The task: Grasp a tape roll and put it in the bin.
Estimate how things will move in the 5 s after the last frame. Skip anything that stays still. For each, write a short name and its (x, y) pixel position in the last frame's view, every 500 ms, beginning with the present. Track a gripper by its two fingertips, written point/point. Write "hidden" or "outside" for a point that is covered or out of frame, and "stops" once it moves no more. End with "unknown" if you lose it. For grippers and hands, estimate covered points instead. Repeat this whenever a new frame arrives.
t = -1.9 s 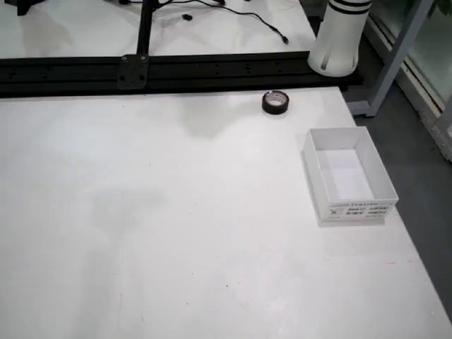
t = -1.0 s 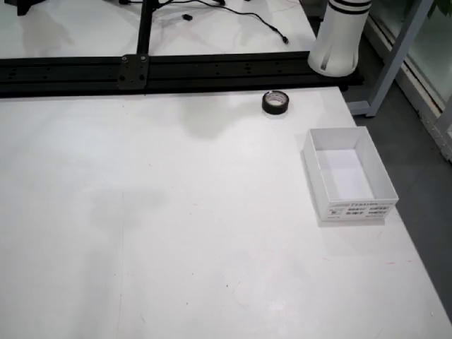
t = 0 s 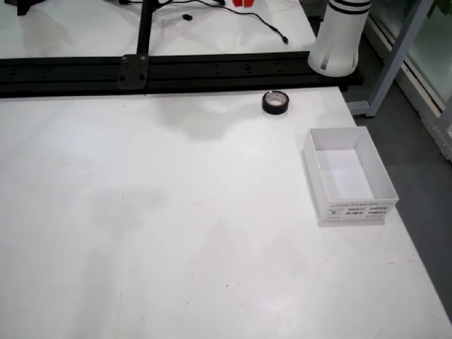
red-fingered gripper: (239, 6)/(248, 6) (241, 28)/(253, 32) (248, 47)/(261, 52) (256, 62)/(268, 69) (264, 73)/(275, 80) (271, 83)/(283, 90) (272, 94)/(284, 101) (272, 102)/(284, 108) (274, 107)/(283, 112) (276, 110)/(280, 114) (279, 105)/(282, 108)

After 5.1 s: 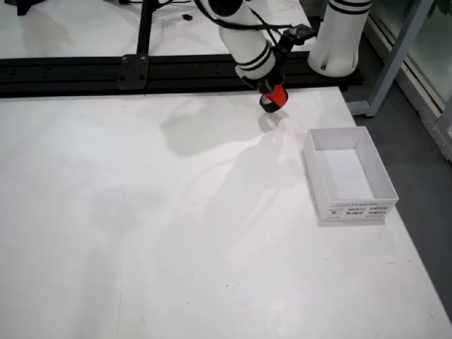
black tape roll: (273, 100) (281, 94) (305, 94) (321, 114) (337, 134) (347, 152) (348, 166) (349, 174) stops
red-fingered gripper: (280, 104)/(282, 107) (289, 96)/(292, 98) (315, 95)/(319, 98) (332, 116)/(337, 118) (349, 137)/(354, 139) (354, 152)/(362, 154) (343, 159)/(358, 161) (340, 153)/(353, 155) (340, 121)/(344, 122) (314, 57)/(317, 58) (292, 6)/(296, 6)

